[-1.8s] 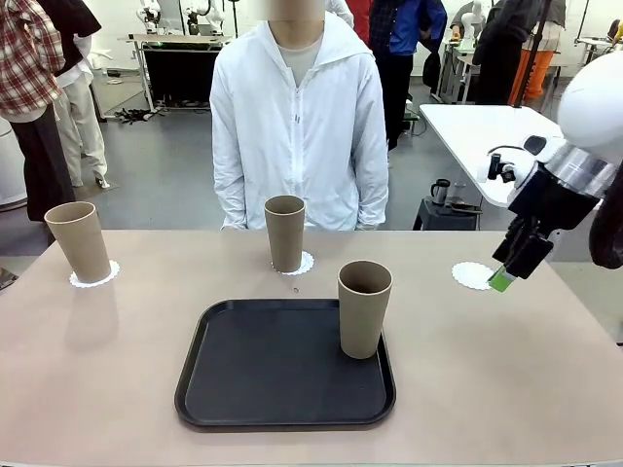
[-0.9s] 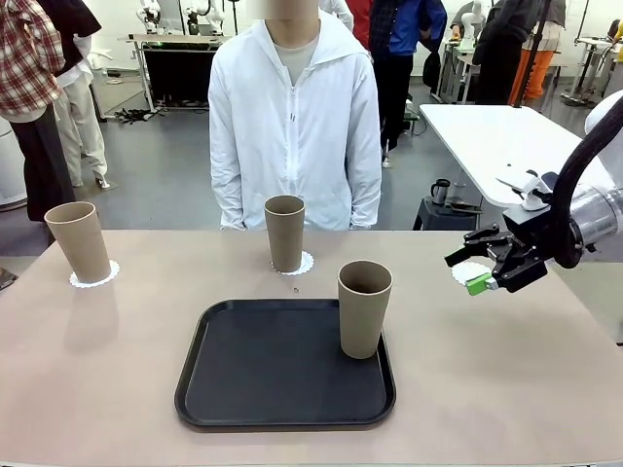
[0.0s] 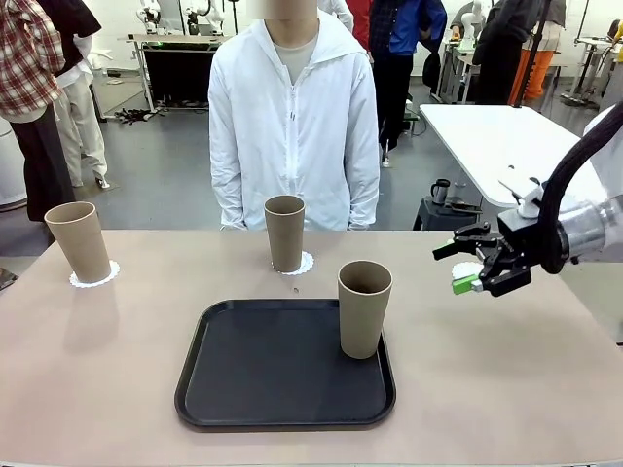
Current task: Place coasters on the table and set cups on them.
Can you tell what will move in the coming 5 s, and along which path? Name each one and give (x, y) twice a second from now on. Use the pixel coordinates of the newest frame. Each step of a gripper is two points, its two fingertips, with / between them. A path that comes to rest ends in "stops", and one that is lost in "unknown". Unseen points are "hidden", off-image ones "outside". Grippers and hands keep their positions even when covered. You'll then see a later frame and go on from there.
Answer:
tall brown cup: (363, 308) (363, 308) (363, 308) (363, 308) (363, 308) (363, 308) (363, 308) (356, 308) (354, 307) (359, 283) (377, 248)
robot's right gripper: (436, 258)/(454, 288) (418, 293)/(439, 328) (400, 284)/(419, 319) (389, 294)/(408, 328) (384, 296)/(403, 328) (374, 296)/(391, 328) (363, 297)/(379, 328) (344, 310)/(353, 326) (343, 311)/(350, 324) (347, 272)/(361, 294) (363, 222)/(376, 240)

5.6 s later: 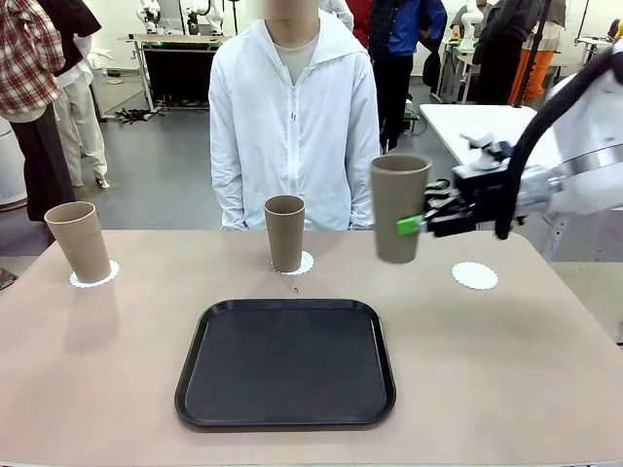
tall brown cup: (399, 206) (502, 169) (533, 159) (528, 168) (521, 183) (513, 197) (506, 216) (499, 229) (493, 233) (490, 236) (489, 239)
robot's right gripper: (388, 210)/(398, 227) (492, 172)/(496, 185) (519, 162)/(522, 173) (514, 169)/(518, 180) (515, 169)/(518, 180) (503, 187)/(506, 203) (497, 215)/(501, 233) (489, 230)/(494, 247) (484, 232)/(489, 248) (480, 236)/(485, 252) (480, 237)/(485, 252)

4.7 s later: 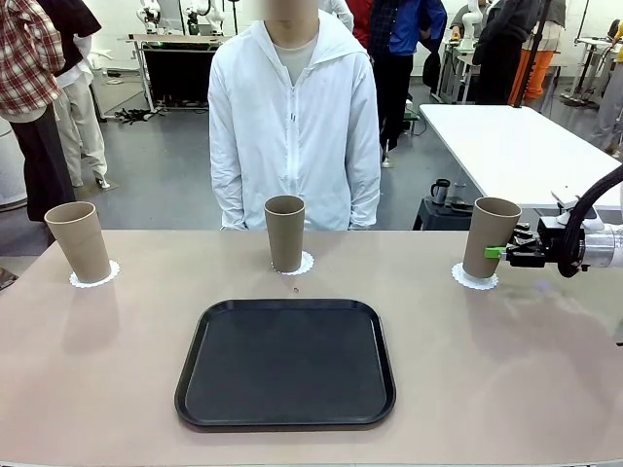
robot's right gripper: (480, 236)/(485, 252) (479, 239)/(485, 254) (479, 243)/(485, 258) (481, 247)/(489, 264) (485, 257)/(492, 274) (502, 258)/(507, 275) (534, 237)/(529, 251) (530, 219)/(515, 237) (537, 209)/(519, 231) stops

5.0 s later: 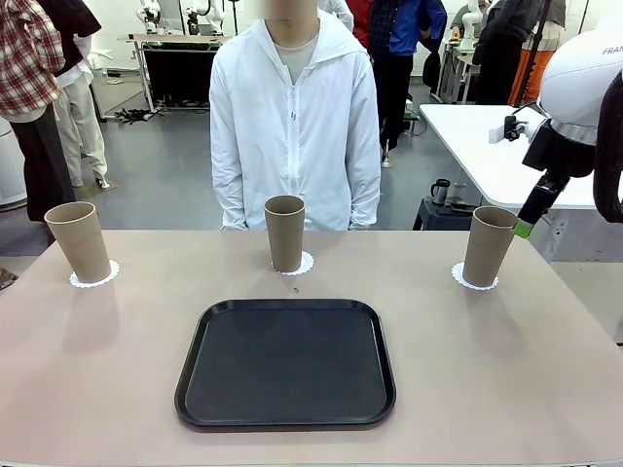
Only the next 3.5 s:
robot's right gripper: (538, 212)/(520, 233) (538, 212)/(520, 233) (546, 213)/(526, 232) (581, 221)/(568, 210) outside outside stops

